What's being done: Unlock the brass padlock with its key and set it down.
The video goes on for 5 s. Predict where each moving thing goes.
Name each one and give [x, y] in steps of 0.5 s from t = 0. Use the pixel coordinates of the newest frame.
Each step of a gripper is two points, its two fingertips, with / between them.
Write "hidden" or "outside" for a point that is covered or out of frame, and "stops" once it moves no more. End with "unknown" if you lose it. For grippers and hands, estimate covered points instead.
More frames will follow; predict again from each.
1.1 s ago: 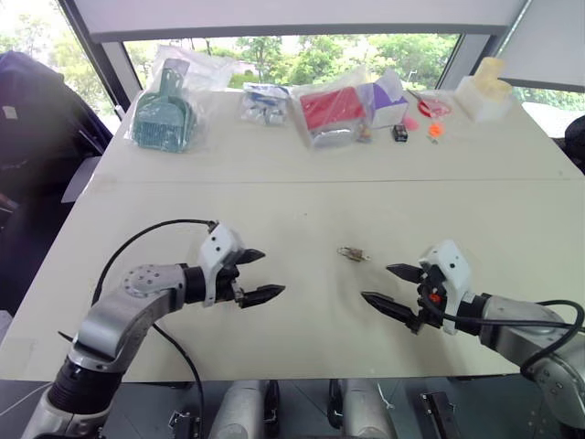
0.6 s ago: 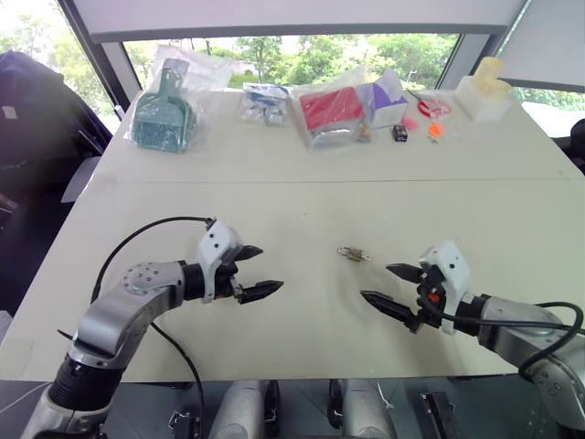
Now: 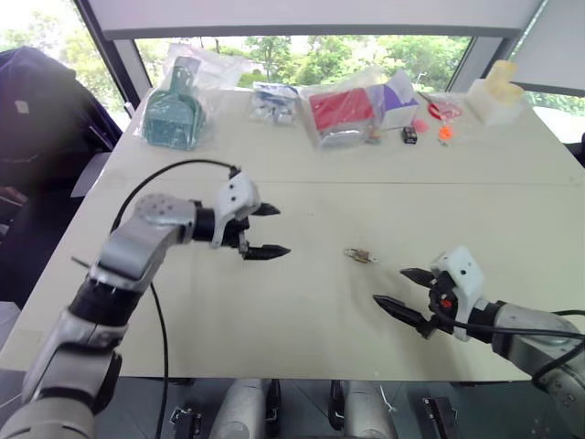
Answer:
brass padlock: [357, 255] [357, 255] [357, 256] [352, 251] [329, 196] [328, 183] [330, 181] [334, 176] [338, 168] [335, 172] [332, 181]
small silver key: [372, 260] [371, 259] [371, 260] [366, 254] [346, 195] [346, 180] [349, 178] [353, 173] [356, 166] [354, 169] [352, 178]
left gripper: [281, 212]/[292, 251] [365, 231]/[358, 268] [363, 249]/[358, 280] [356, 246]/[355, 259] [334, 190]/[333, 206] [332, 174]/[333, 193] [335, 172]/[336, 191] [339, 166]/[339, 186] [344, 156]/[342, 177] [341, 161]/[339, 181] [338, 164]/[338, 194]
right gripper: [399, 272]/[372, 296] [419, 264]/[386, 283] [420, 263]/[384, 280] [408, 248]/[376, 262] [372, 188]/[364, 192] [355, 173]/[352, 176] [351, 173]/[348, 176] [351, 168]/[348, 170] [356, 159]/[354, 164] [358, 176]/[344, 180] [353, 190]/[335, 192]

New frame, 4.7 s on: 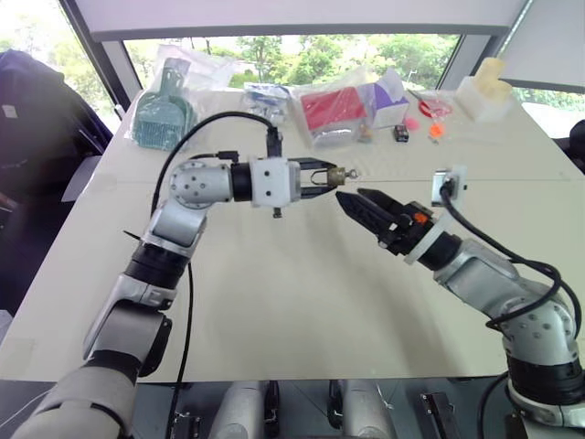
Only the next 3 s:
brass padlock: [331, 177] [333, 184] [336, 191] [335, 191] [328, 193] [319, 198] [331, 221]
small silver key: [351, 174] [353, 182] [356, 190] [355, 189] [348, 191] [339, 199] [349, 221]
left gripper: [337, 166]/[337, 187] [339, 162]/[339, 199] [340, 158]/[340, 212] [321, 149]/[329, 202] [319, 144]/[324, 196] [314, 142]/[323, 191] [291, 193]/[302, 234]
right gripper: [356, 189]/[335, 192] [351, 190]/[335, 192] [345, 191]/[335, 193] [342, 189]/[334, 191] [335, 191]/[326, 193] [326, 199]/[318, 201] [338, 221]/[330, 224]

